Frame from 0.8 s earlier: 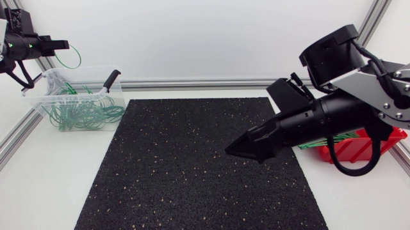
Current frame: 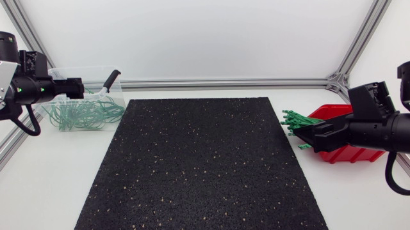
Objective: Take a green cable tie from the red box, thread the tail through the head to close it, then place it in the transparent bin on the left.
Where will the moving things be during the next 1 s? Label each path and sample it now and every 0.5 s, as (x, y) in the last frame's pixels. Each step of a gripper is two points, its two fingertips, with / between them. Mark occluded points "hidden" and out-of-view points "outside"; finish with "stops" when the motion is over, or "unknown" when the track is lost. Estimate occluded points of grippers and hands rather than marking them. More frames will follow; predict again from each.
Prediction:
robot's left gripper: (59, 86)/(89, 85) (48, 109)/(83, 109) (45, 128)/(82, 128)
robot's right gripper: (294, 135)/(322, 128) (319, 139)/(353, 132) (322, 142)/(359, 137)

